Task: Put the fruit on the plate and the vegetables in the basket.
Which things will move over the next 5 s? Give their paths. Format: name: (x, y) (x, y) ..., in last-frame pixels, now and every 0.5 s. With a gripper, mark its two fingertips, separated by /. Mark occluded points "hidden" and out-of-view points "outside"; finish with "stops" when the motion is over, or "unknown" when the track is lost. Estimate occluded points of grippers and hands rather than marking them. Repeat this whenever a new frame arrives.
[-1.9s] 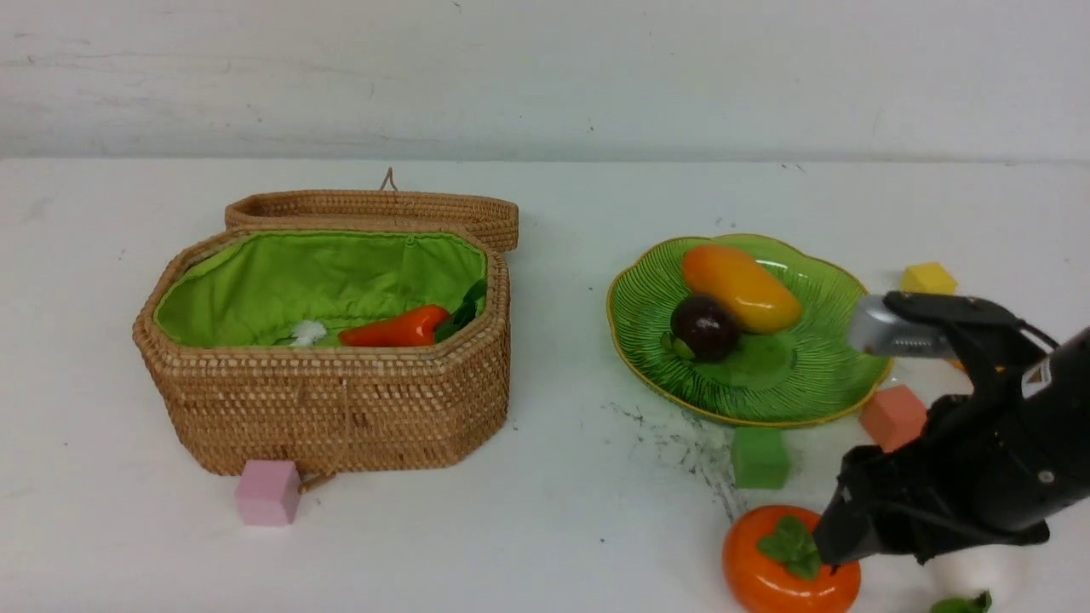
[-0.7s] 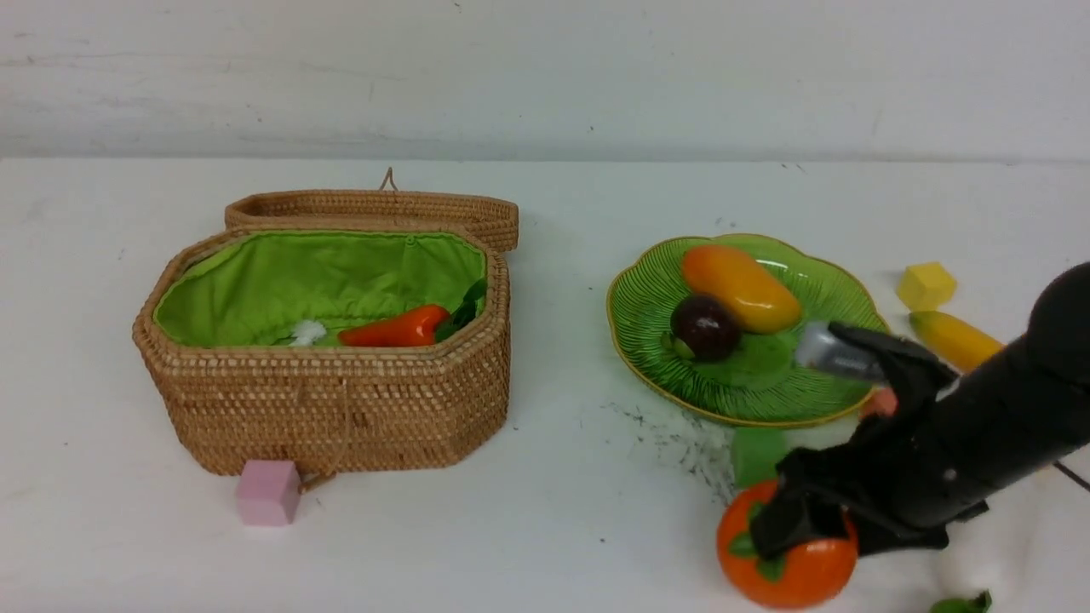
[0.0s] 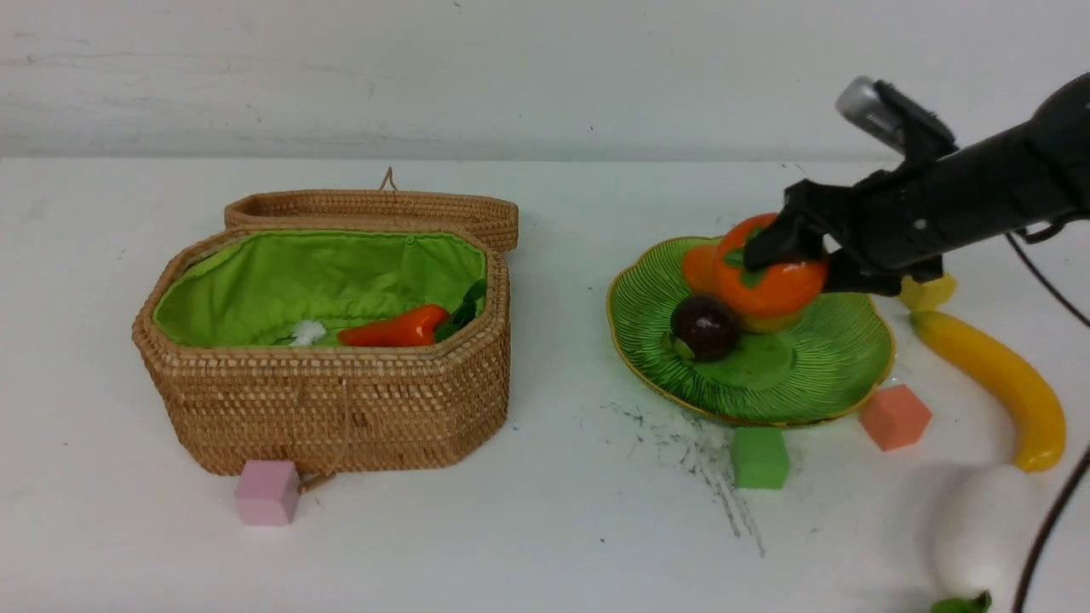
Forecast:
orange persimmon: (770, 267) (760, 300) (783, 320) (812, 317) (817, 321) (820, 334) (835, 342) (826, 351) stops
white radish with green leaves: (983, 536) (983, 536) (983, 536) (983, 536) (983, 536) (983, 536) (983, 536) (983, 536) (983, 536) (961, 519) (653, 305)
dark purple mangosteen: (703, 327) (688, 327) stops
robot's right gripper: (747, 259)/(795, 280) (741, 291)/(787, 313) (751, 297)/(805, 319) (796, 297)/(858, 313) (785, 313)/(846, 322) (782, 312)/(848, 317) (805, 284)/(864, 289) (954, 351)/(1033, 375) (945, 500)/(1023, 529) (920, 504)/(996, 533) (696, 211)/(748, 208)

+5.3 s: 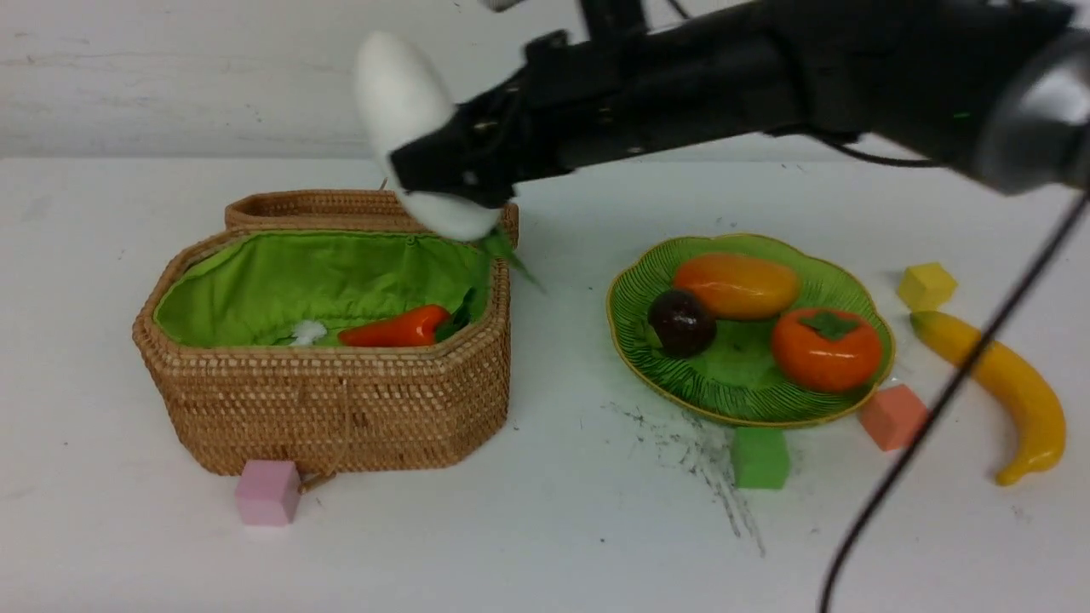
white radish with green leaves: (426, 146) (381, 226) (337, 305) stops
yellow banana: (1007, 381) (1007, 381) (1007, 381) (1007, 381) (1005, 382) (980, 335) (868, 169) (737, 310) (734, 335) (727, 346) (726, 349)
dark purple mangosteen: (681, 324) (681, 324) (681, 324) (681, 324) (681, 324) (681, 324) (681, 324) (681, 324) (683, 344) stops
robot's right gripper: (389, 163)/(437, 125) (272, 245)/(326, 198) (303, 231)/(353, 177) (826, 108)/(907, 87) (1014, 353)/(1086, 350) (992, 402)/(1026, 399) (812, 193)/(840, 187) (728, 307)/(771, 310) (743, 257)/(799, 260) (1038, 142)/(1041, 142) outside

